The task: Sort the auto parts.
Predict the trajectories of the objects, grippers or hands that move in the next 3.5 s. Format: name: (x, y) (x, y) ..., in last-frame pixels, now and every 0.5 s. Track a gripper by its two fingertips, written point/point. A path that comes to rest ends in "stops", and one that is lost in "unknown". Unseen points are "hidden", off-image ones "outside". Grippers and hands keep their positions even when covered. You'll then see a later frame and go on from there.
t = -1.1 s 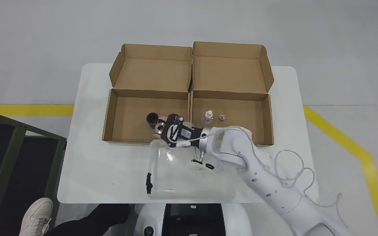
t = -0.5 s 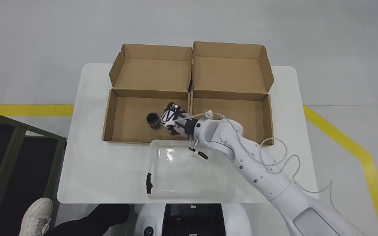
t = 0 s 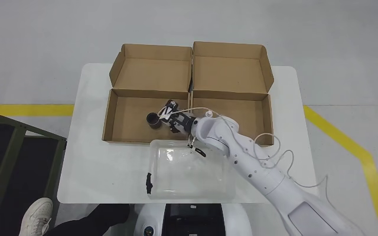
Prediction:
robot's right gripper: (163, 121)/(169, 112) (163, 124)/(169, 115) (156, 134)/(170, 108) (150, 151)/(164, 113) (170, 150)/(187, 109) (198, 140)/(219, 101) (233, 127)/(261, 94) (267, 126)/(301, 102)

